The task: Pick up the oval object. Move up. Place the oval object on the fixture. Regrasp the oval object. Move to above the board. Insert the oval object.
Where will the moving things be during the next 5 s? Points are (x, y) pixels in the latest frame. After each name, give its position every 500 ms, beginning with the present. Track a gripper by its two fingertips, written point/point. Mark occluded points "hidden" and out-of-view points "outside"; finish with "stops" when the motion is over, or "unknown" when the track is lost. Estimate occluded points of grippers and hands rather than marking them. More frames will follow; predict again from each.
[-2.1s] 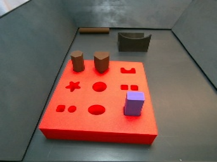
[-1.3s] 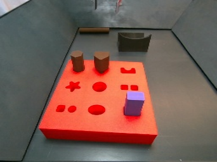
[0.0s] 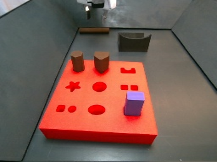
brown oval peg: (94, 30) (94, 30) (94, 30) (94, 30) (94, 30) (94, 30) (94, 30) (94, 31) (94, 30) (94, 27) (93, 23)
gripper: (103, 23)/(90, 20) (102, 27)/(92, 22) (102, 29)/(95, 23) (102, 31)/(98, 24) (100, 31)/(99, 24) (99, 32)/(98, 26) (98, 37)/(98, 30) (98, 36)/(98, 32) (98, 36)/(98, 33) (98, 35)/(97, 32) (98, 28)/(98, 25)

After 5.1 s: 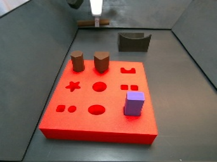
brown oval peg: (93, 23) (93, 14) (93, 8) hidden (98, 1) (114, 7) (127, 8) (137, 3) (138, 1) (136, 5) (136, 18)
gripper: (98, 27)/(98, 24) (98, 19)/(98, 16) (98, 9)/(98, 7) outside (109, 3)/(105, 1) (123, 9)/(115, 8) (138, 12)/(127, 12) (145, 4)/(134, 6) (144, 4)/(133, 5) (144, 4)/(133, 5) (141, 22)/(131, 22)

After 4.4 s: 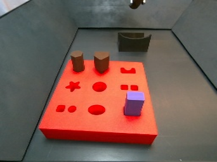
brown oval peg: (136, 2) (136, 16) (137, 29) (136, 36) stops
gripper: (144, 4)/(133, 5) (141, 19)/(131, 18) (140, 36)/(131, 35) (146, 38)/(126, 38) (149, 23)/(128, 22) (146, 14)/(123, 13) (133, 14)/(110, 13) (118, 24)/(96, 21) (116, 37)/(96, 31) (114, 39)/(99, 28) (113, 40)/(102, 24)

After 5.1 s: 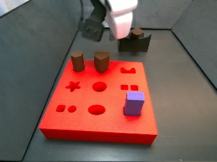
brown oval peg: (136, 36) (136, 36) (136, 36) (136, 36) (136, 36) hidden hidden hidden (138, 12) hidden hidden
gripper: (113, 40)/(103, 23) (110, 39)/(107, 18) (106, 39)/(108, 17) (105, 39)/(108, 17) (110, 39)/(111, 16) (121, 39)/(121, 17) (129, 39)/(129, 17) (135, 39)/(136, 17) (138, 20)/(139, 10) outside outside

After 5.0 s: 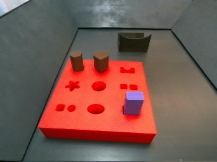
brown oval peg: hidden hidden (97, 0) (93, 2) (91, 4) (95, 5) (98, 7) (98, 22) (96, 49) (95, 66) (95, 77)
gripper: outside outside outside outside outside outside outside outside (107, 37)/(88, 30) (103, 64)/(91, 53) (97, 68)/(93, 55)

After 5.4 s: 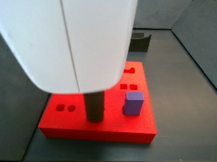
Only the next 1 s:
gripper: (94, 82)/(93, 66) (93, 77)/(97, 62) (91, 80)/(96, 65)

